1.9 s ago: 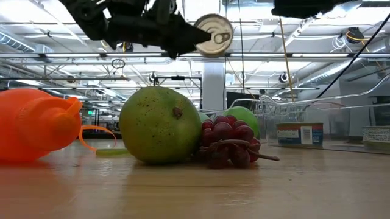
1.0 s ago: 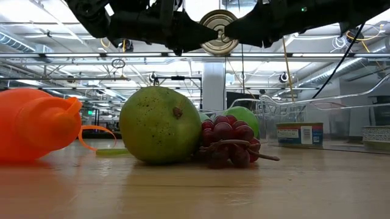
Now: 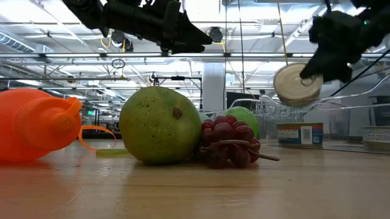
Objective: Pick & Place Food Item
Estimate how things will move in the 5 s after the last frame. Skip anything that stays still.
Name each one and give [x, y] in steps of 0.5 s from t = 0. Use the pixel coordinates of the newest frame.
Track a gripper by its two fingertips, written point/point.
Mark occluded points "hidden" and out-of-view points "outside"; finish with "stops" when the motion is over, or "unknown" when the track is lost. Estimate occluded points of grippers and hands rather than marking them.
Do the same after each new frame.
Wild Planet tuna can: [298, 85] [298, 95] [296, 100] [293, 101] [300, 112] [304, 122] [313, 123] [322, 124] [325, 123] [307, 112] [288, 102]
robot's left gripper: [204, 48]/[212, 42] [204, 48]/[211, 42] [204, 49]/[211, 44] [203, 52]/[211, 46] [203, 53]/[210, 47] [202, 55]/[210, 49] [202, 55]/[210, 49] stops
robot's right gripper: [303, 76]/[305, 84] [303, 89]/[306, 97] [297, 82]/[299, 96] [286, 76]/[287, 81] [285, 77]/[287, 78] [296, 82]/[297, 87] [302, 98]/[302, 99] [332, 110]/[337, 110] [334, 112]/[334, 111] [310, 101]/[301, 97] [304, 104]/[293, 94]

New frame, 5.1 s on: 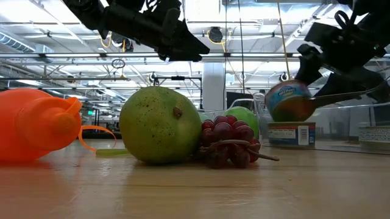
Wild Planet tuna can: [290, 102] [294, 108] [291, 111] stops
robot's left gripper: [201, 57]/[209, 52] [202, 57]/[209, 52] [200, 60]/[207, 56] [200, 61]/[207, 55] [200, 61]/[207, 56] [200, 61]/[207, 56] [194, 75]/[200, 71] [139, 122]/[149, 122] [141, 127]/[145, 128] [142, 126]/[146, 133] [139, 117]/[150, 125]
robot's right gripper: [306, 106]/[291, 92] [307, 103]/[288, 91] [297, 84]/[283, 77] [285, 74]/[274, 75] [271, 92]/[265, 84] [271, 100]/[268, 86] [265, 79]/[263, 68] [262, 41]/[263, 38] [263, 43]/[263, 40] stops

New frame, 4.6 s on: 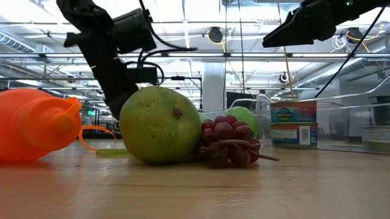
robot's left gripper: [140, 124]/[144, 135] [140, 109]/[153, 115] [121, 122]/[138, 125] [104, 128]/[123, 133] [91, 132]/[110, 138] [96, 134]/[114, 138] [93, 142]/[111, 139] [74, 138]/[95, 141] [124, 135]/[138, 127] [140, 133]/[155, 120] [142, 138]/[159, 129]

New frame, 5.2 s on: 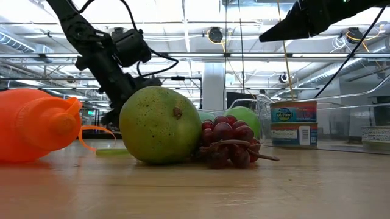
green apple: [239, 128] [239, 128] [239, 128] [239, 128] [239, 128] [239, 128] [239, 128] [239, 128] [239, 128] [239, 128] [251, 128]
robot's left gripper: [143, 140]/[158, 132] [138, 142]/[138, 141] [146, 133]/[146, 133] [160, 115]/[160, 115] [157, 115]/[160, 114] [145, 147]/[138, 154] [153, 118]/[150, 129] [160, 125]/[156, 133] [161, 128]/[157, 134] [158, 148]/[154, 154] [160, 149]/[154, 145]

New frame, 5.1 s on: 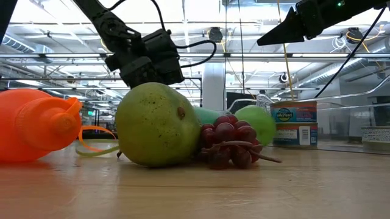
green apple: [253, 128] [259, 128] stops
robot's left gripper: [157, 149]/[151, 142] [160, 146]/[157, 145] [143, 109]/[148, 112] [133, 129]/[138, 134] [117, 129]/[127, 131] [119, 130]/[129, 131] [131, 127]/[140, 126] [132, 129]/[141, 127] [135, 127]/[144, 125] [129, 133]/[139, 133] [137, 129]/[146, 127]

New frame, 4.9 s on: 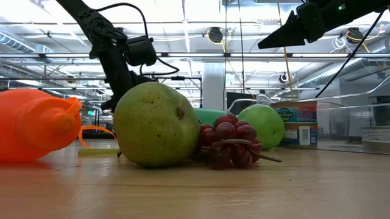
robot's left gripper: [136, 129]/[145, 127] [139, 128]/[149, 126] [131, 137]/[141, 137] [129, 143]/[137, 144] [132, 143]/[132, 143] [117, 151]/[117, 151] [118, 150]/[118, 150] [134, 118]/[142, 119] [138, 135]/[154, 136] [151, 145]/[160, 143] [149, 119]/[159, 114]
robot's right gripper: [260, 46]/[263, 46] [260, 46]/[263, 46] [260, 46]/[263, 46] [260, 46]/[263, 46] [260, 46]/[263, 46] [260, 46]/[263, 46] [259, 45]/[263, 45] [256, 48]/[260, 50] [245, 50]/[248, 50] [245, 52]/[247, 52] [228, 52]/[228, 57]

